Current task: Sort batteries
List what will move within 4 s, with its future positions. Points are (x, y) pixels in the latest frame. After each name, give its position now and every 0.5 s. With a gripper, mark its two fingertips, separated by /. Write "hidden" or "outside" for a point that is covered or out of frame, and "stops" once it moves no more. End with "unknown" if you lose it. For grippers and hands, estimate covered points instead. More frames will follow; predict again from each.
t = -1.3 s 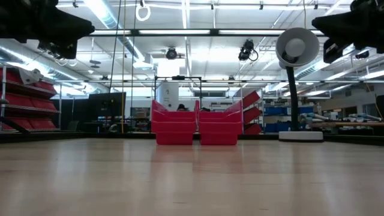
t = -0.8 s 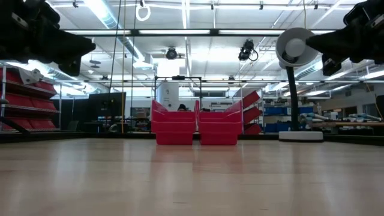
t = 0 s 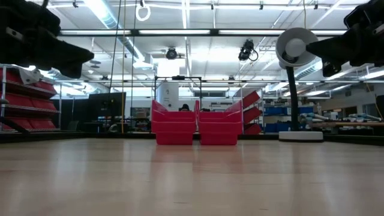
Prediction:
robot's left gripper: (92, 55)/(87, 52) (96, 54)/(92, 51) (97, 51)/(94, 47) stops

